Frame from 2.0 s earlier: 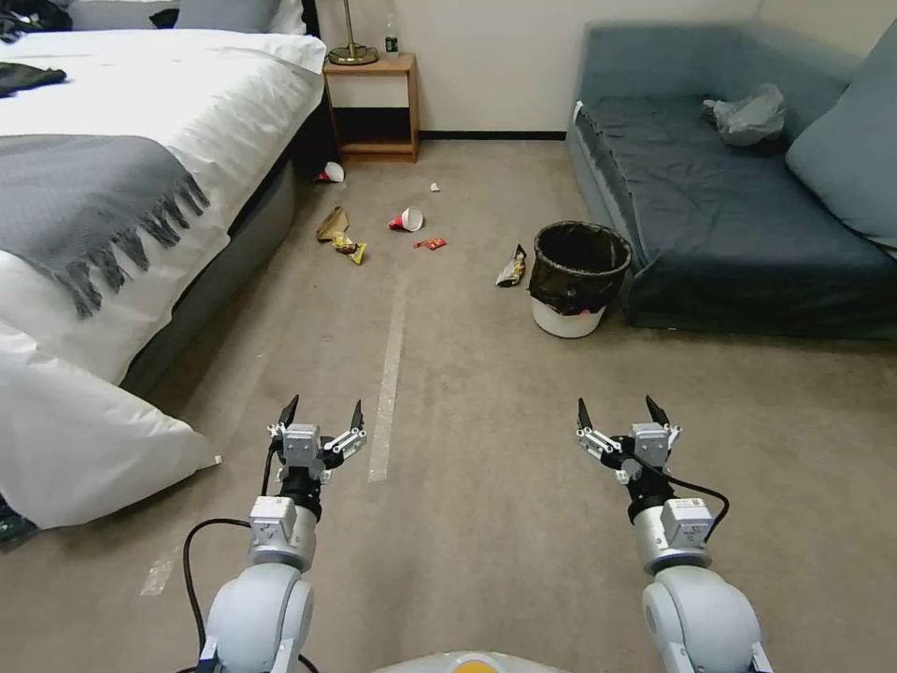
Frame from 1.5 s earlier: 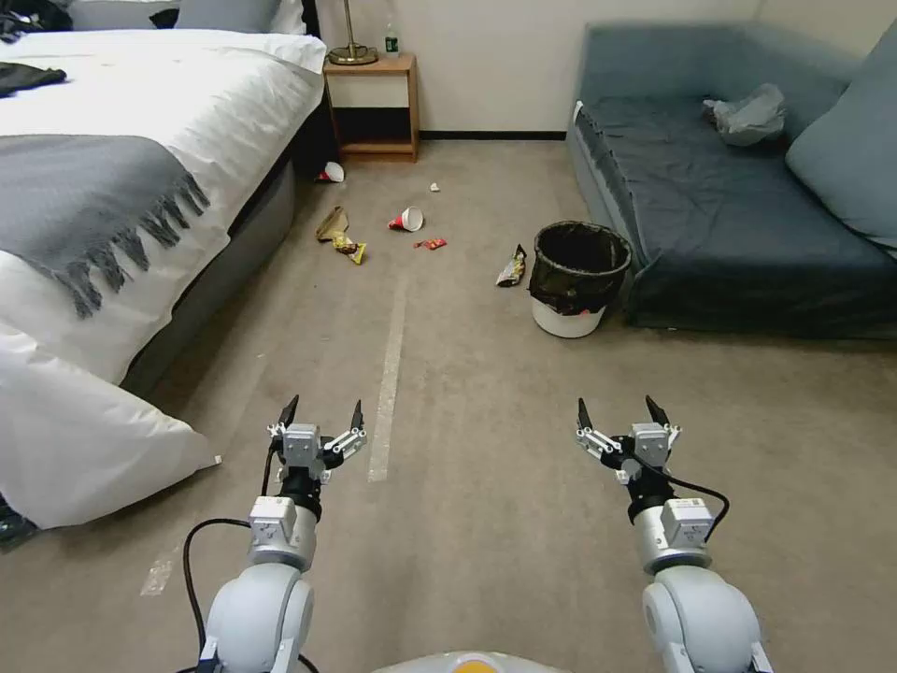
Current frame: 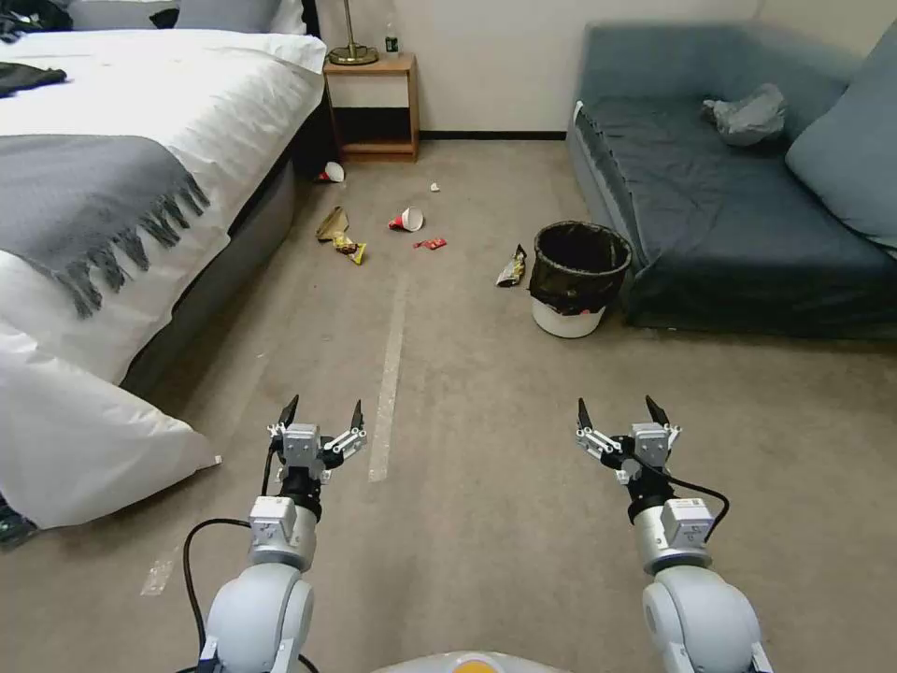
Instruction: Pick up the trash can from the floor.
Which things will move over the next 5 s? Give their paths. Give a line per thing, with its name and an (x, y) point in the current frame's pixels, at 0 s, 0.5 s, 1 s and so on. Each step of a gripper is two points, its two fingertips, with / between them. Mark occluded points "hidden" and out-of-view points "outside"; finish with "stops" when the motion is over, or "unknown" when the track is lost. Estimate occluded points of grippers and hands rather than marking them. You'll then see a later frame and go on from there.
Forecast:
white trash can with black liner: (577, 279) (577, 279) (577, 279) (575, 278) (572, 278) (551, 276) (519, 272) (506, 271) (506, 271) (505, 275) (507, 284)
robot's left gripper: (299, 394)/(361, 397) (245, 404)/(309, 400) (245, 407)/(308, 403) (244, 404)/(308, 401) (247, 404)/(308, 402) (249, 405)/(310, 404) (244, 406)/(306, 402) stops
robot's right gripper: (648, 396)/(582, 398) (633, 411)/(566, 419) (635, 410)/(565, 418) (637, 408)/(568, 415) (637, 410)/(568, 417) (636, 410)/(567, 417) (632, 403)/(563, 411) (630, 399)/(561, 409) stops

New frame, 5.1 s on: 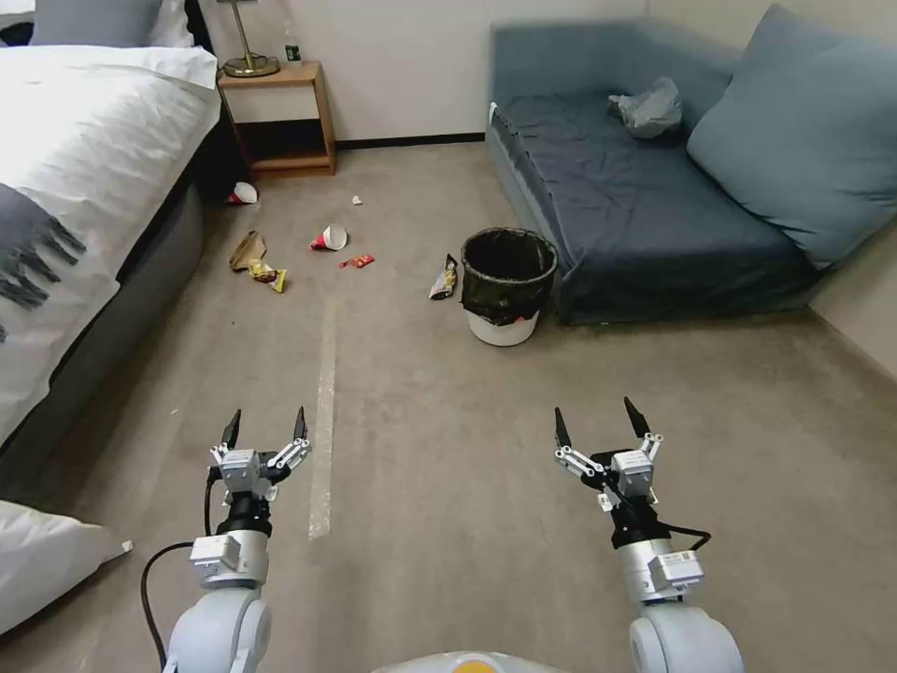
white trash can with black liner: (507, 286) (507, 298) (508, 310) (511, 328) (515, 350) (519, 371) (524, 392) (526, 400) stops
robot's left gripper: (240, 409)/(302, 404) (238, 407)/(301, 401) (242, 408)/(304, 403) (244, 408)/(306, 403) (243, 408)/(305, 403) (243, 408)/(305, 402) (248, 406)/(310, 402) (281, 368)/(338, 366) (357, 343)/(404, 336) (418, 334)/(460, 321) (439, 360)/(481, 347)
robot's right gripper: (627, 398)/(559, 408) (626, 392)/(558, 403) (625, 392)/(558, 402) (625, 390)/(558, 401) (625, 388)/(558, 399) (626, 387)/(559, 397) (627, 385)/(560, 395) (629, 380)/(561, 391) (642, 386)/(571, 396) (661, 395)/(589, 404) (660, 397)/(588, 405)

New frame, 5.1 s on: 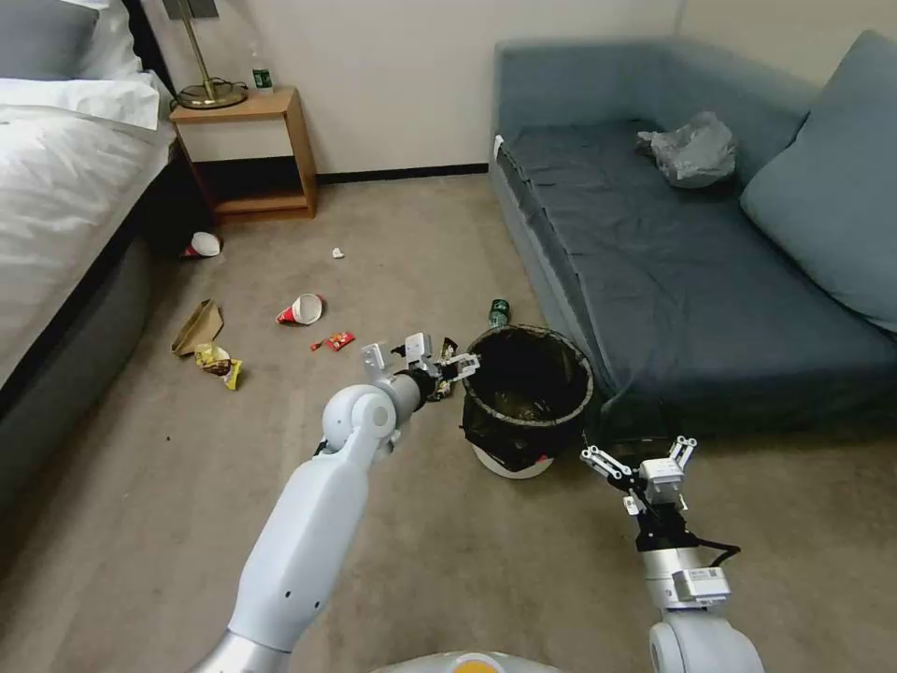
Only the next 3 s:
white trash can with black liner: (526, 400) (526, 400) (525, 400) (519, 408) (504, 399) (491, 385) (488, 384)
robot's left gripper: (444, 362)/(485, 349) (450, 373)/(491, 360) (460, 377)/(483, 369) (463, 379)/(466, 378) (449, 363)/(452, 362) (430, 349)/(433, 348) (429, 348)/(432, 347)

